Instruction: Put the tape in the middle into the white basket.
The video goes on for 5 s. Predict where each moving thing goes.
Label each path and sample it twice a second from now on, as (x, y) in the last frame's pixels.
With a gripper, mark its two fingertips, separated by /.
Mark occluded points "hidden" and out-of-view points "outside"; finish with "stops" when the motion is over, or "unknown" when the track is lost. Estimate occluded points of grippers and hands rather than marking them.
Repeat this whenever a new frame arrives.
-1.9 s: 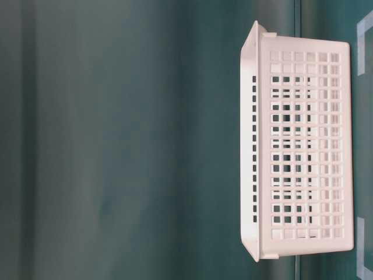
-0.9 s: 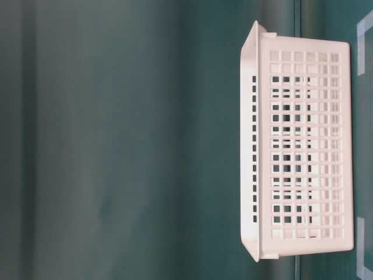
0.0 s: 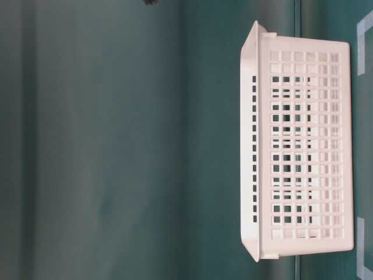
robot's right gripper: outside (178, 20)/(188, 44) (224, 72)/(226, 84) (267, 94)/(264, 98) (314, 110)/(301, 110) (366, 122)/(342, 119) outside outside outside outside outside

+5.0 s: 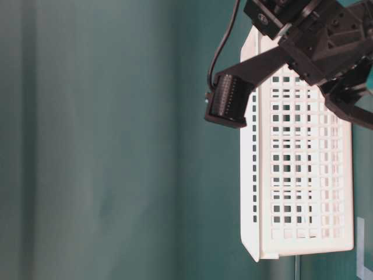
teal tape roll: hidden hidden hidden hidden hidden (281, 145) (271, 143) (253, 138) (238, 130) (233, 115) (230, 108)
robot's right gripper: outside outside outside outside outside (319, 161)/(310, 151) (269, 156)/(269, 147) (247, 156)/(247, 143) (232, 145)/(233, 130) (226, 129)/(227, 112) (224, 123)/(225, 106)

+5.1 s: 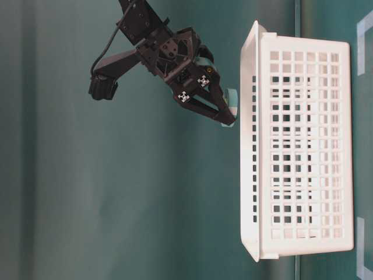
teal tape roll: (230, 108) (324, 107) (329, 107) stops
robot's right gripper: (224, 122)/(225, 105) (224, 126)/(225, 102) (214, 128)/(217, 104) (217, 130)/(220, 118) (227, 114)/(228, 110) (210, 52)/(214, 61) outside outside outside outside outside

